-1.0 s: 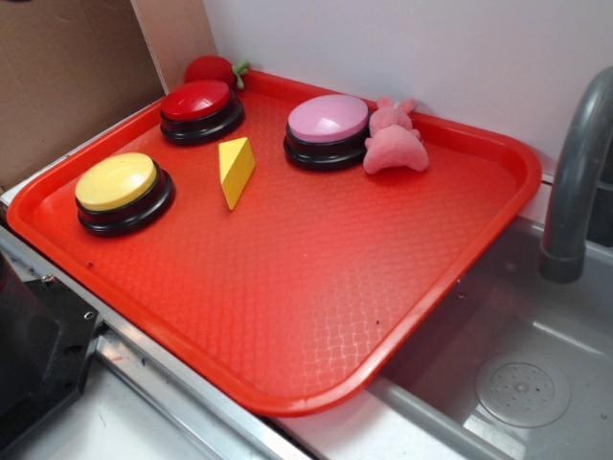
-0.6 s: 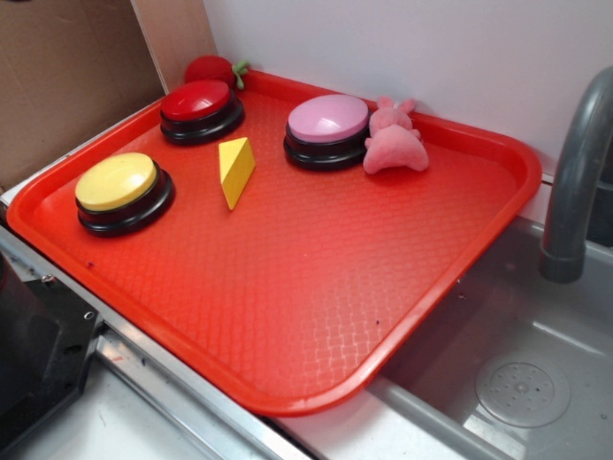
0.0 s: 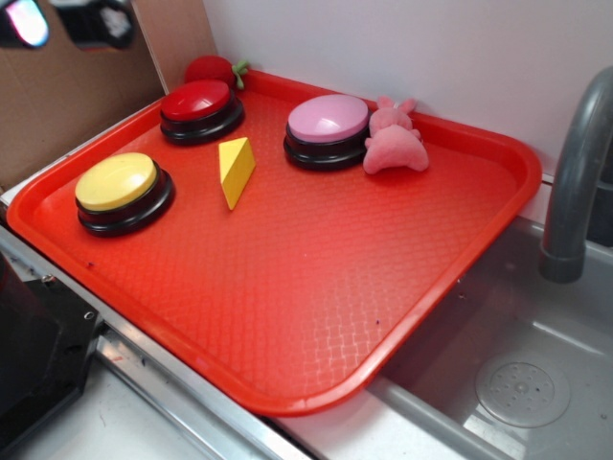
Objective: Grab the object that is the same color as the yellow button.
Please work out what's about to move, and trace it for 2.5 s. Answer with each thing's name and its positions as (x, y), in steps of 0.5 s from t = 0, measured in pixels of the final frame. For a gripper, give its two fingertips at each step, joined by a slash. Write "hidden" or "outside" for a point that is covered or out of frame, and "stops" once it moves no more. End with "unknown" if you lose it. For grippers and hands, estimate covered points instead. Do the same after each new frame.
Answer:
yellow triangular block: (236, 170) (236, 170) (236, 170) (237, 170) (243, 170) (220, 148)
robot's right gripper: (50, 55)/(119, 54) (144, 123)/(213, 116) (198, 169)/(266, 162) (218, 184)/(282, 181) (238, 187)/(271, 185) (212, 154)/(242, 154)

